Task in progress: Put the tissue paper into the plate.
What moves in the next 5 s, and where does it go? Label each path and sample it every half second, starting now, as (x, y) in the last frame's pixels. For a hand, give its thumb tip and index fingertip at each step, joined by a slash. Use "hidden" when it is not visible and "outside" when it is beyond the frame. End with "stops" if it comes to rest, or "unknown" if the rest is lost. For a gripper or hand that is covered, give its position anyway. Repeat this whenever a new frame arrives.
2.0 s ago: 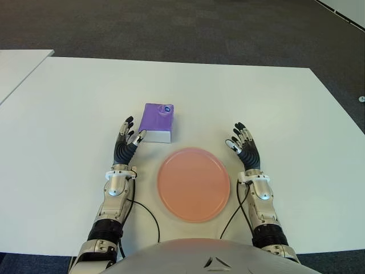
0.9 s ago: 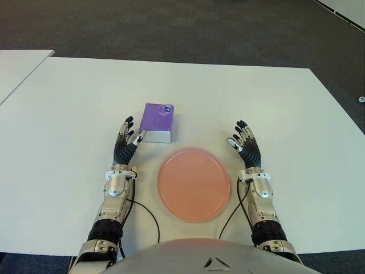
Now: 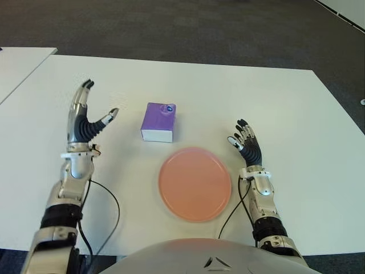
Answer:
hand on the left: (117, 110)/(92, 83) (128, 106)/(110, 68) (150, 117)/(147, 82) (156, 131)/(160, 99) (159, 138)/(167, 108) (160, 140)/(168, 111) (160, 140)/(169, 112) (161, 138)/(169, 110) (161, 136)/(169, 107) stops

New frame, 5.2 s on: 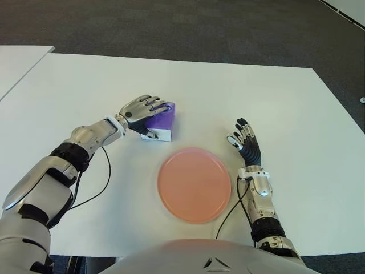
purple tissue pack: (158, 122) (159, 121) (160, 121) (162, 120) (165, 119) stops
hand on the left: (157, 138)/(169, 109) (157, 138)/(170, 110) (160, 138)/(171, 110) (163, 138)/(172, 110) (166, 137)/(174, 109) (167, 138)/(175, 110) (168, 138)/(175, 110) (168, 137)/(174, 109) (169, 135)/(174, 109) (170, 134)/(173, 109) (170, 131)/(170, 106)
hand on the right: (228, 137)/(238, 120) (228, 137)/(238, 120) (228, 138)/(238, 121) (228, 139)/(238, 121) (227, 141)/(237, 123) (227, 145)/(236, 127) stops

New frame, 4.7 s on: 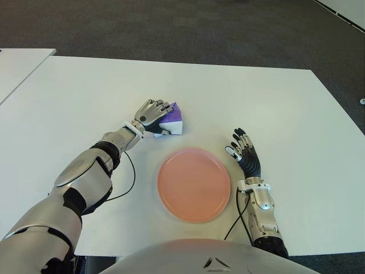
purple tissue pack: (167, 119) (164, 116) (162, 113) (170, 124) (181, 140) (192, 155) (192, 164) (189, 172) (186, 180) (193, 183) (193, 182)
hand on the left: (170, 134)/(173, 109) (169, 128)/(168, 104) (169, 123)/(163, 99) (174, 136)/(174, 108) (180, 154)/(188, 121) (187, 172)/(202, 133) (187, 181)/(203, 144) (185, 188)/(202, 154) (183, 195)/(200, 164) (189, 198)/(215, 164) (191, 200)/(216, 160)
hand on the right: (226, 148)/(235, 130) (226, 146)/(235, 128) (226, 144)/(235, 127) (227, 143)/(236, 126) (227, 142)/(236, 124) (227, 141)/(236, 123) (227, 141)/(236, 123) stops

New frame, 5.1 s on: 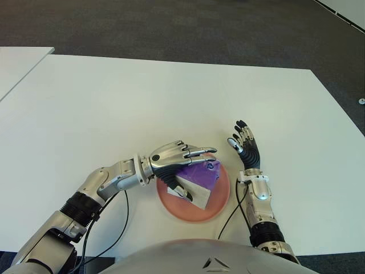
purple tissue pack: (193, 182) (193, 179) (193, 177) (193, 175) (194, 173) stops
hand on the left: (192, 200)/(216, 159) (190, 198)/(213, 157) (188, 195)/(210, 156) (185, 192)/(207, 152) (180, 184)/(202, 142) (175, 150)/(190, 113) (154, 87)/(156, 67) (145, 92)/(144, 81) (140, 99)/(139, 89) (142, 105)/(139, 92) (147, 111)/(141, 96)

